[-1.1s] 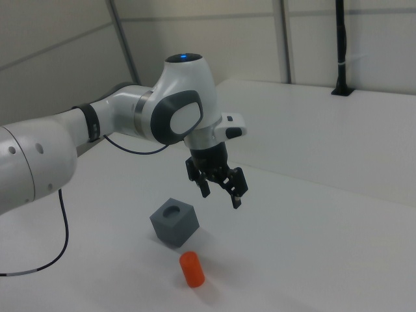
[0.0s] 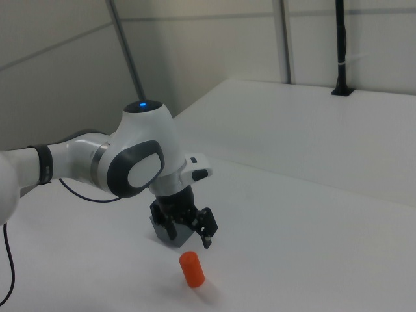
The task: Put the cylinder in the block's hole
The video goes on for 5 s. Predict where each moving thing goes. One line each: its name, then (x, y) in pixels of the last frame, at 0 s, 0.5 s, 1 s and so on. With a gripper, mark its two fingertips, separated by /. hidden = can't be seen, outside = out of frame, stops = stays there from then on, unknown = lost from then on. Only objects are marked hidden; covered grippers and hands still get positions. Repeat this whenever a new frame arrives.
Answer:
orange cylinder: (192, 269) (192, 269) (192, 269) (184, 245) (177, 222) (170, 198) (170, 200) (169, 202) stops
gripper: (207, 246)/(176, 238) (200, 259)/(169, 252) (204, 267)/(178, 264) (201, 263)/(184, 261) (193, 216)/(177, 213) (173, 196)/(159, 192) (171, 194)/(157, 190) (173, 199)/(159, 195) (171, 202)/(157, 198) (174, 201)/(155, 197) (184, 181)/(159, 175)

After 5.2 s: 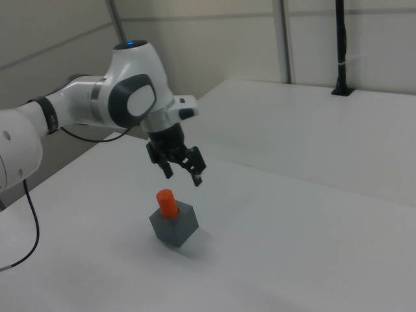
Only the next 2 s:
gripper: (197, 184)/(171, 177) (219, 199)/(192, 190) (222, 204)/(196, 195) stops

